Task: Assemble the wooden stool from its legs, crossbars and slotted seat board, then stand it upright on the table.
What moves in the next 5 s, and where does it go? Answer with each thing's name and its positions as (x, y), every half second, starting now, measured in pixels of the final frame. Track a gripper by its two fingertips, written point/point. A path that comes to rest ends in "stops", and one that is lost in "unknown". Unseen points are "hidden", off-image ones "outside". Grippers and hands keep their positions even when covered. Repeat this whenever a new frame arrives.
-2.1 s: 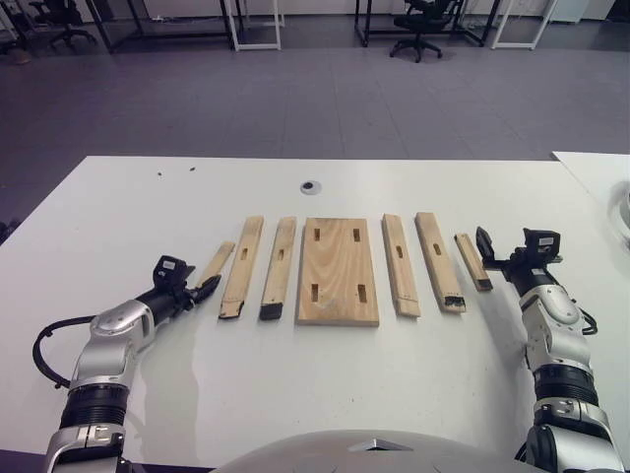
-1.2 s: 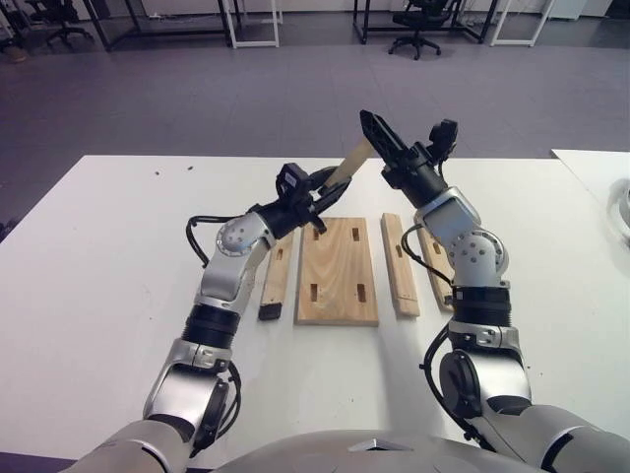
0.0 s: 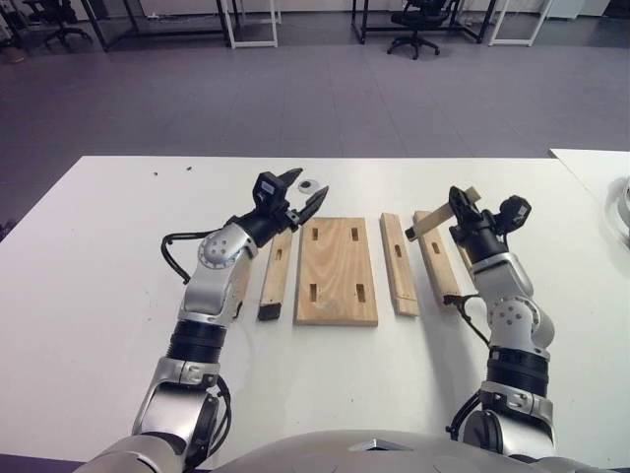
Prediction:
short wooden crossbar: (442, 214) (430, 220) (417, 227) (408, 231) (411, 230) (411, 224) (400, 198) (378, 197) (347, 205) (306, 236) (314, 246)
slotted wooden leg: (400, 265) (401, 265) (402, 264) (404, 264) (404, 263) (403, 257) (380, 226) (344, 211) (317, 222) (262, 242) (262, 238)
left gripper: (302, 169)/(329, 186) (298, 172)/(324, 188) (293, 176)/(320, 190) (289, 178)/(315, 192) (286, 177)/(312, 190) (292, 180)/(318, 190) (315, 184)/(339, 180) (323, 162)/(339, 157) (296, 183)/(309, 178) (245, 209)/(257, 203) (250, 209)/(268, 203)
right gripper: (452, 186)/(465, 192) (434, 194)/(446, 198) (415, 202)/(428, 204) (400, 213)/(415, 214) (396, 241)/(419, 238) (389, 259)/(415, 252) (373, 234)/(397, 224) (344, 230)/(367, 213) (341, 248)/(360, 226) (363, 293)/(381, 274) (361, 301)/(378, 281)

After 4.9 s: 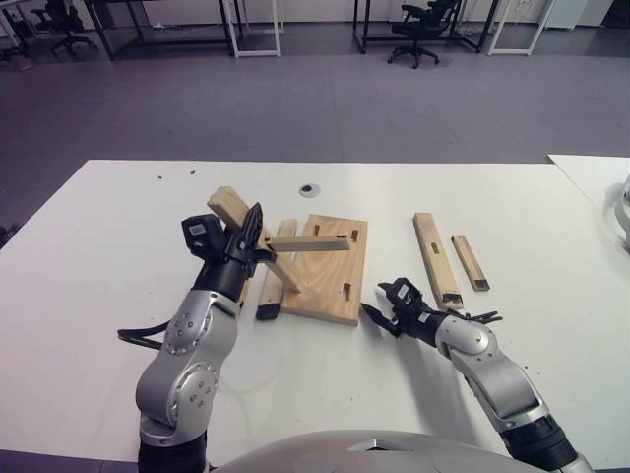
slotted wooden seat board: (328, 270) (343, 268) (354, 277) (354, 277) (354, 277) (354, 277) (354, 277) (354, 277) (355, 276) (355, 276) (376, 269)
short wooden crossbar: (307, 243) (340, 255) (365, 268) (365, 268) (365, 268) (365, 268) (365, 268) (365, 268) (366, 268) (367, 267) (401, 258)
wooden leg with black tip: (277, 269) (278, 267) (276, 267) (276, 267) (276, 267) (300, 226) (330, 175) (363, 145) (407, 203) (451, 260) (455, 246)
slotted wooden leg: (256, 238) (288, 236) (308, 255) (308, 255) (308, 255) (308, 255) (308, 255) (308, 255) (310, 256) (312, 256) (351, 255)
left gripper: (242, 210)/(259, 203) (283, 207)/(305, 201) (310, 151)/(354, 166) (290, 204)/(326, 218) (270, 257)/(298, 270) (284, 230)/(306, 246) (306, 182)/(324, 203) (320, 155)/(335, 180) (302, 211)/(323, 234) (284, 267)/(311, 289) (310, 262)/(343, 289)
right gripper: (361, 304)/(378, 284) (361, 289)/(380, 268) (402, 263)/(424, 247) (407, 255)/(431, 241) (413, 247)/(437, 234) (405, 191)/(427, 184) (393, 124)/(414, 124) (392, 83)/(411, 89) (438, 150)/(456, 156) (484, 216)/(500, 223) (454, 208)/(480, 212)

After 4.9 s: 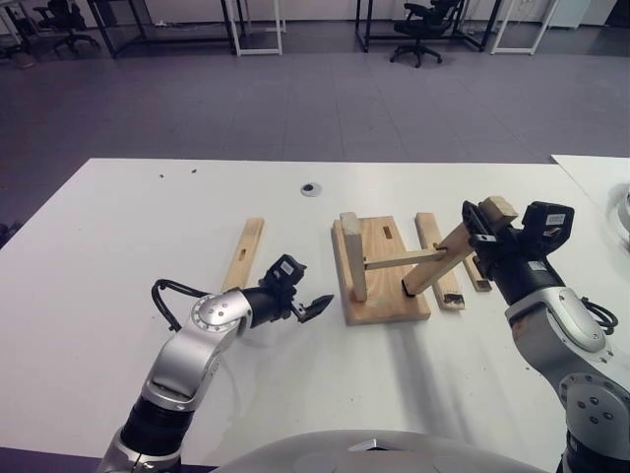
slotted wooden seat board: (378, 270) (370, 267) (366, 263) (363, 261) (360, 260) (347, 278) (346, 280) (359, 261) (360, 264) (353, 267) (351, 267)
short wooden crossbar: (405, 258) (388, 258) (384, 253) (380, 251) (374, 253) (332, 269) (308, 255) (314, 213) (329, 194) (340, 187) (345, 187)
wooden leg with black tip: (458, 246) (444, 245) (437, 242) (432, 242) (427, 245) (377, 280) (332, 279) (309, 239) (303, 205) (305, 186) (308, 183)
slotted wooden leg: (353, 256) (341, 252) (337, 246) (333, 244) (326, 243) (288, 243) (282, 222) (309, 186) (350, 175) (375, 176) (382, 178)
left gripper: (305, 267)/(334, 295) (330, 243)/(378, 267) (322, 165)/(365, 201) (325, 130)/(364, 165) (265, 133)/(301, 158) (249, 227)/(269, 262) (273, 272)/(284, 313) (280, 238)/(294, 274) (304, 243)/(316, 273) (306, 245)/(318, 271) (291, 233)/(310, 257)
right gripper: (465, 201)/(485, 206) (412, 234)/(461, 236) (436, 178)/(482, 170) (440, 146)/(481, 135) (411, 194)/(442, 184) (393, 217)/(422, 205) (398, 212)/(425, 194) (411, 211)/(435, 185) (398, 238)/(411, 210) (386, 259)/(399, 230) (440, 248)/(467, 235)

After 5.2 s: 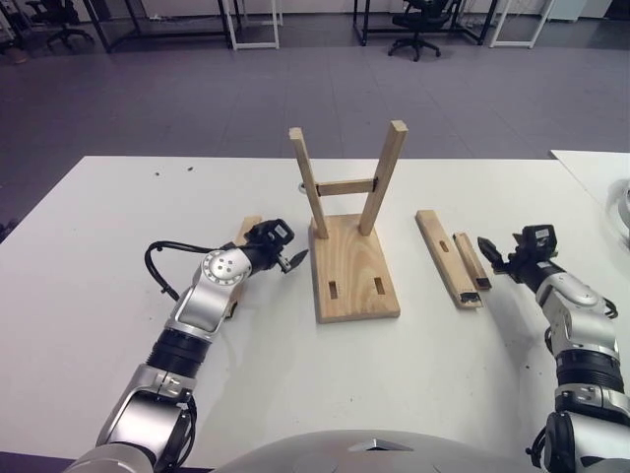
short wooden crossbar: (472, 261) (469, 260) (478, 258) (352, 182) (356, 184) (264, 210) (215, 228) (214, 232) (217, 235) (216, 232) (200, 207)
slotted wooden leg: (238, 267) (238, 267) (238, 267) (238, 267) (238, 267) (238, 267) (238, 267) (230, 269) (223, 271) (222, 267) (218, 239)
left gripper: (285, 227)/(308, 250) (291, 230)/(314, 253) (306, 210)/(337, 232) (367, 156)/(384, 150) (348, 162)/(360, 157) (252, 191)/(265, 185) (199, 212)/(211, 205) (201, 216)/(214, 210) (205, 223)/(223, 220) (204, 241)/(232, 245) (200, 248)/(231, 254)
right gripper: (478, 236)/(513, 235) (460, 259)/(482, 257) (471, 261)/(489, 258) (352, 200)/(370, 185) (354, 202)/(373, 187) (374, 229)/(395, 212) (388, 248)/(408, 236) (388, 252)/(407, 239) (383, 253)/(402, 240) (381, 250)/(399, 237) (382, 236)/(400, 225)

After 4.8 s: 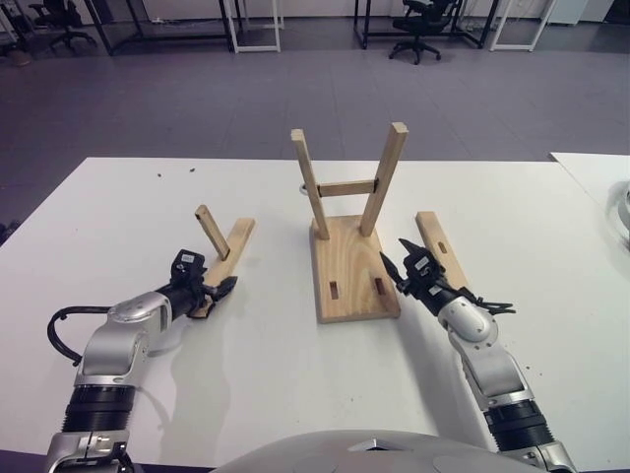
short wooden crossbar: (213, 232) (180, 169) (159, 91) (245, 109) (311, 136) (403, 216) (385, 235) (370, 241) (366, 246) stops
slotted wooden leg: (222, 267) (212, 197) (218, 114) (297, 126) (349, 150) (435, 235) (431, 237) (421, 235) stops
slotted wooden leg: (447, 260) (447, 260) (447, 260) (447, 260) (447, 260) (447, 260) (447, 260) (447, 260) (447, 260) (447, 260) (435, 225)
left gripper: (205, 269)/(237, 277) (192, 217)/(222, 221) (194, 151)/(225, 156) (259, 158)/(287, 172) (303, 173)/(328, 194) (301, 194)/(332, 225) (295, 198)/(329, 229) (280, 194)/(315, 224) (268, 190)/(304, 218) (267, 188)/(303, 214) (273, 157)/(306, 179)
right gripper: (380, 251)/(399, 238) (384, 213)/(402, 205) (375, 113)/(393, 112) (363, 76)/(382, 79) (365, 84)/(385, 88) (461, 189)/(478, 196) (439, 190)/(458, 197) (419, 190)/(439, 196) (457, 148)/(487, 155) (492, 159)/(530, 164) (435, 251)/(466, 244)

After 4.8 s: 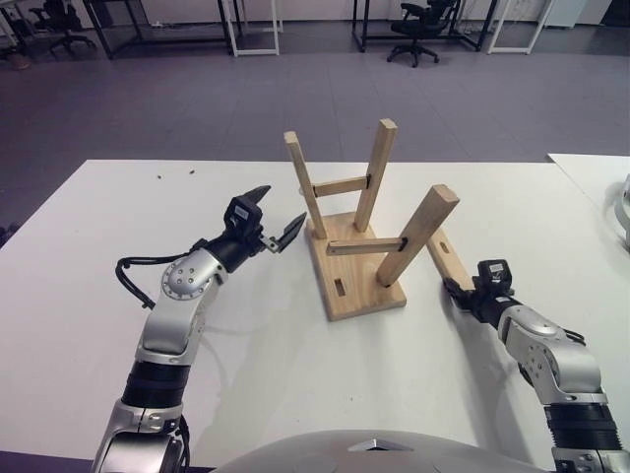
slotted wooden seat board: (353, 265) (353, 265) (353, 265) (353, 265) (353, 265) (343, 264) (324, 263) (329, 263) (338, 263) (345, 265) (352, 267)
short wooden crossbar: (366, 246) (366, 246) (366, 246) (366, 246) (366, 246) (346, 245) (316, 244) (324, 245) (336, 247) (346, 252) (357, 257)
slotted wooden leg: (419, 236) (419, 236) (419, 236) (419, 236) (419, 236) (400, 238) (368, 243) (376, 244) (389, 245) (402, 248) (416, 251)
wooden leg with black tip: (306, 184) (306, 184) (306, 184) (306, 184) (306, 184) (300, 181) (294, 177) (302, 176) (312, 175) (314, 177) (317, 180)
slotted wooden leg: (376, 174) (376, 174) (376, 174) (376, 174) (376, 174) (372, 176) (366, 180) (374, 180) (385, 179) (388, 179) (391, 179)
slotted wooden leg: (447, 260) (418, 173) (389, 87) (333, 61) (236, 126) (264, 247) (256, 237) (273, 233) (287, 232) (297, 239) (308, 246)
left gripper: (271, 185)/(306, 212) (276, 114)/(307, 130) (282, 43)/(307, 49) (260, 24)/(279, 21) (195, 83)/(209, 75) (232, 215)/(244, 208) (234, 206)/(250, 198) (257, 206)/(288, 204) (269, 200)/(314, 203) (253, 144)/(294, 150) (237, 89)/(275, 96)
right gripper: (444, 278)/(474, 276) (422, 211)/(455, 197) (400, 144)/(437, 117) (408, 113)/(447, 87) (461, 137)/(497, 131) (384, 278)/(403, 255) (368, 264)/(388, 237) (386, 245)/(411, 219) (394, 241)/(419, 215) (425, 195)/(453, 180) (456, 148)/(487, 146)

